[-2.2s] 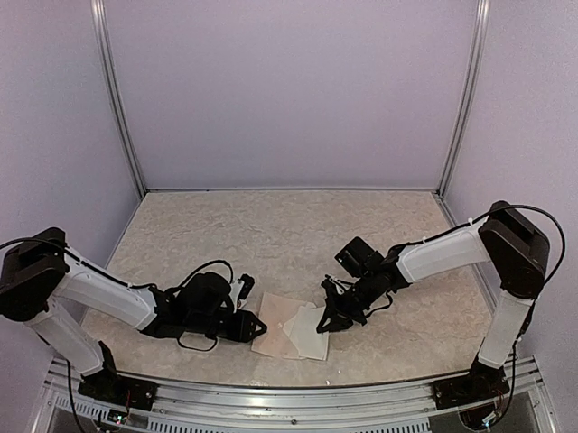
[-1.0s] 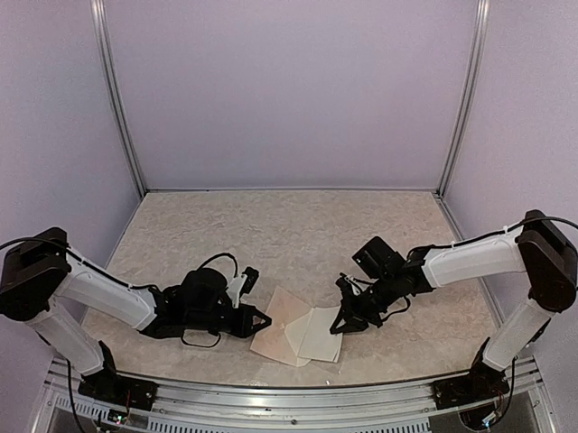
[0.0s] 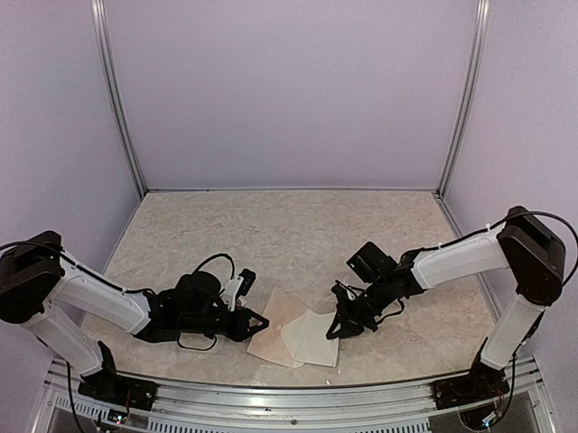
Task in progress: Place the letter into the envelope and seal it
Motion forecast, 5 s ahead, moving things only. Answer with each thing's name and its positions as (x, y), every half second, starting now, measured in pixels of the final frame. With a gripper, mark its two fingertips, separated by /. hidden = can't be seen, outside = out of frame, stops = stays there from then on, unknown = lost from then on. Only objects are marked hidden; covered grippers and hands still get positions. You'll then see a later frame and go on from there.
peach envelope: (284, 329) (284, 328) (284, 327) (283, 327) (282, 328) (281, 328) (280, 327) (280, 326) (283, 328) (281, 328) (276, 316)
folded white letter: (317, 339) (312, 337) (309, 336) (306, 336) (304, 337) (301, 336) (298, 332) (299, 331) (298, 331) (290, 328) (282, 317)
robot's right gripper: (328, 336)/(328, 336) (324, 334)/(324, 334) (319, 333)/(319, 333) (316, 333)/(316, 333) (315, 338)/(315, 338) (312, 336)/(312, 336) (306, 328)/(307, 329) (311, 331)/(311, 331) (307, 329)/(307, 329) (297, 327)/(297, 327) (288, 313)/(288, 313)

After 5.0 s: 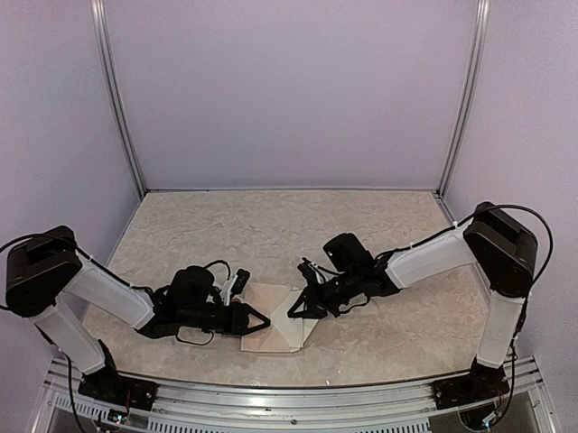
peach envelope: (276, 318) (266, 286) (261, 274) (263, 282) (265, 289) stops
folded white letter: (283, 319) (278, 287) (275, 275) (272, 282) (269, 289) (264, 289) stops
robot's left gripper: (262, 323)/(269, 323) (263, 293)/(264, 293) (260, 283)/(260, 283) (257, 281)/(261, 282) (260, 282)/(262, 283) (264, 284)/(264, 284) (261, 278)/(261, 279) (263, 281)/(264, 281) (265, 284)/(267, 285) (267, 285)/(267, 286) (262, 283)/(262, 283)
robot's right gripper: (289, 315)/(289, 315) (284, 285)/(285, 285) (288, 273)/(289, 273) (287, 279)/(287, 279) (278, 287)/(278, 287) (270, 287)/(270, 287) (275, 285)/(276, 285) (272, 286)/(272, 286) (272, 287)/(272, 287) (273, 288)/(276, 288) (309, 257)/(324, 254)

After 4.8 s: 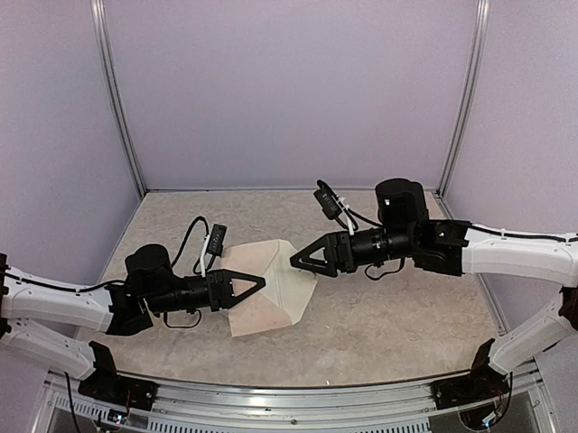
peach envelope: (266, 287) (266, 289) (273, 294) (277, 299) (284, 305) (277, 305) (281, 307) (299, 299) (313, 309) (320, 315) (322, 316)
folded white letter: (261, 288) (260, 290) (268, 294) (273, 299) (279, 306) hidden hidden hidden hidden hidden hidden
robot's left gripper: (264, 282)/(264, 282) (262, 283)/(262, 283) (259, 290)/(263, 290) (264, 299)/(264, 299) (269, 307)/(269, 307) (273, 304)/(273, 304) (274, 306)/(274, 307) (258, 296)/(270, 297) (222, 297)/(240, 295) (215, 296)/(227, 295) (218, 290)/(229, 289)
robot's right gripper: (292, 261)/(302, 258) (299, 280)/(311, 276) (307, 287)/(307, 287) (316, 282)/(330, 282) (329, 277)/(343, 280) (297, 307)/(302, 304) (284, 307)/(285, 306) (296, 296)/(296, 296) (313, 305)/(313, 305) (321, 310)/(328, 309) (322, 309)/(328, 309)

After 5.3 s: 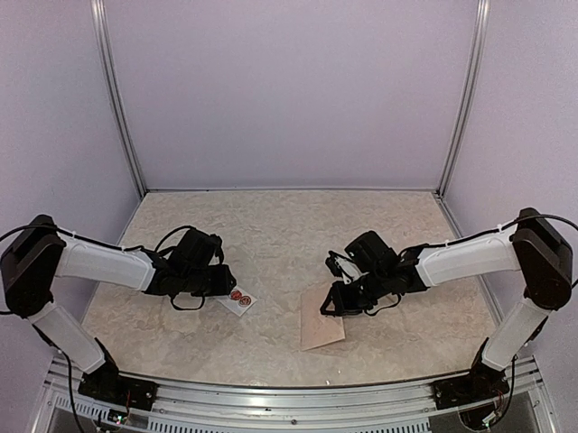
round red sticker: (235, 295) (237, 296) hidden hidden hidden hidden (241, 295) (239, 294) (229, 284) (236, 281) (241, 281)
round brown sticker: (245, 301) (245, 301) (245, 301) (246, 301) (246, 301) (247, 300) (248, 299) (245, 299) (233, 290) (239, 289) (245, 290)
robot's left gripper: (225, 283)/(235, 282) (232, 289)/(241, 289) (232, 290)/(243, 289) (231, 292)/(242, 290) (233, 293)/(242, 291) (234, 292)/(242, 291) (237, 290)/(240, 290) (237, 292)/(237, 292) (224, 275)/(225, 275) (232, 272)/(233, 272) (239, 272)/(239, 272)
robot's right gripper: (322, 310)/(328, 310) (322, 311)/(328, 311) (322, 311)/(328, 311) (322, 311)/(329, 311) (316, 284)/(337, 281) (272, 287)/(281, 285) (257, 291)/(260, 290) (252, 294)/(255, 293) (263, 277)/(268, 276) (260, 286)/(270, 279) (246, 289)/(250, 283)

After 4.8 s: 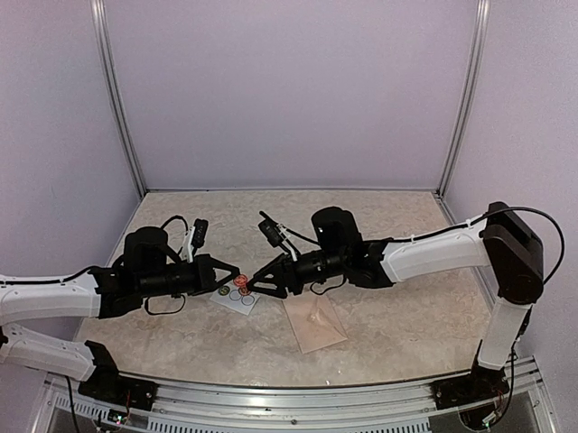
round red sticker: (240, 281) (241, 281) (238, 277) (238, 288) hidden hidden hidden (238, 300) (239, 300) (239, 300) hidden
round brown sticker: (244, 290) (245, 291) (247, 291) (262, 294) (252, 293) (245, 295) (245, 299) (245, 297) (256, 292) (309, 283) (314, 301)
robot's left gripper: (238, 271)/(238, 271) (239, 271)/(240, 271) (235, 268)/(235, 268) (235, 280)/(235, 280) (234, 292)/(234, 292) (233, 295)/(234, 295) (234, 294)/(235, 294) (219, 281)/(231, 281) (220, 274)/(232, 273) (255, 276)/(269, 276) (286, 289)/(296, 290)
robot's right gripper: (248, 287)/(255, 279) (246, 290)/(248, 287) (247, 288)/(247, 288) (261, 291)/(261, 291) (250, 285)/(250, 285) (242, 291)/(242, 291) (243, 297)/(243, 297) (244, 297)/(244, 297) (253, 288)/(253, 288) (316, 281)/(316, 281) (323, 302)/(323, 302)

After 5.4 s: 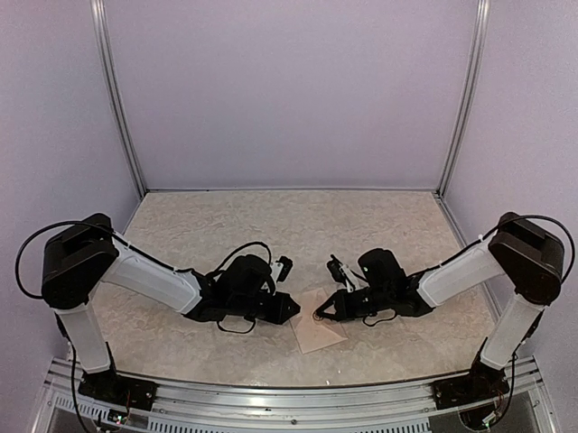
robot's left gripper: (295, 309)/(299, 310) (298, 317)/(298, 317) (298, 317)/(298, 317) (305, 313)/(305, 314) (309, 317)/(309, 318) (309, 317)/(310, 317) (311, 316)/(311, 316) (311, 316)/(311, 316) (311, 315)/(311, 315) (304, 309)/(305, 309) (303, 306)/(303, 306)

